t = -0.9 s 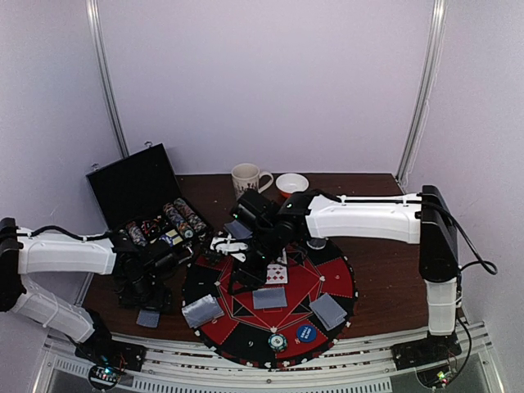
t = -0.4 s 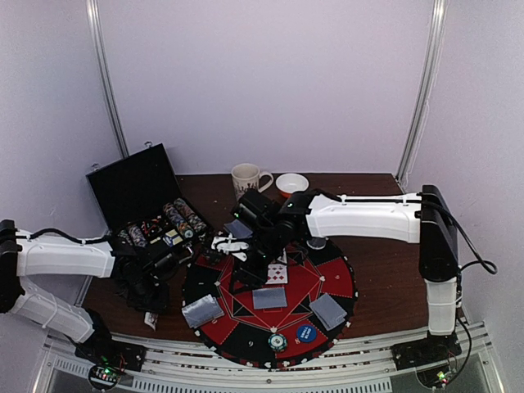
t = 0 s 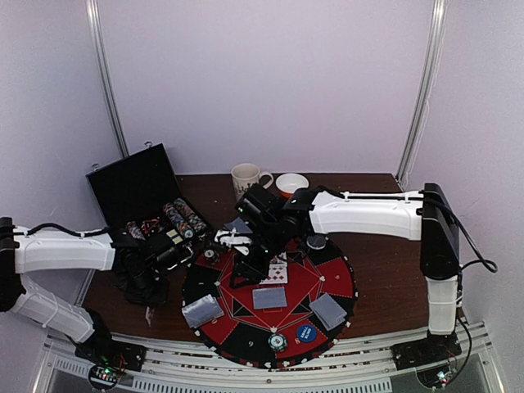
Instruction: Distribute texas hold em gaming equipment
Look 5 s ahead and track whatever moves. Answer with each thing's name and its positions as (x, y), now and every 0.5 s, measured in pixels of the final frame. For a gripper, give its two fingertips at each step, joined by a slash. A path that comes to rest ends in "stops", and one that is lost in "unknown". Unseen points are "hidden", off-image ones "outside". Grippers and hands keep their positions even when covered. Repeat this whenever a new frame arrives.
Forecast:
blue-backed playing card: (149, 314) hidden hidden hidden hidden (252, 193) (248, 183) hidden hidden hidden hidden
left gripper: (147, 305)/(152, 307) (217, 271)/(219, 274) (244, 220)/(244, 223) (269, 177)/(269, 180) (271, 179)/(271, 183) (270, 179)/(270, 188) (249, 175)/(249, 202) (218, 190)/(212, 203) (204, 195)/(199, 206) (202, 194)/(197, 207) (205, 199)/(198, 212)
right gripper: (230, 283)/(233, 287) (269, 198)/(270, 202) (279, 172)/(280, 178) (296, 169)/(295, 187) (277, 179)/(273, 201) (260, 189)/(256, 211) (263, 223)/(262, 232) (270, 309)/(272, 312) (258, 318)/(261, 322) (256, 320)/(259, 324) (263, 300)/(272, 308)

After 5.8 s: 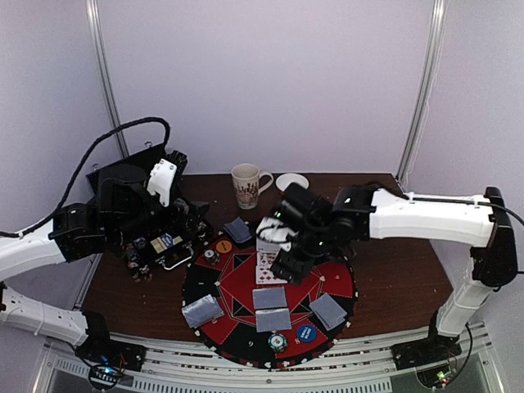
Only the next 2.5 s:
left gripper: (209, 205)/(201, 219) (172, 210)/(170, 221) (135, 212)/(140, 218) (136, 218)/(142, 225) (139, 228)/(146, 236) (139, 228)/(146, 236)
right gripper: (273, 271)/(292, 282) (345, 231)/(353, 246) (403, 216)/(401, 233) (391, 221)/(391, 241) (386, 218)/(386, 240) (388, 216)/(387, 238)

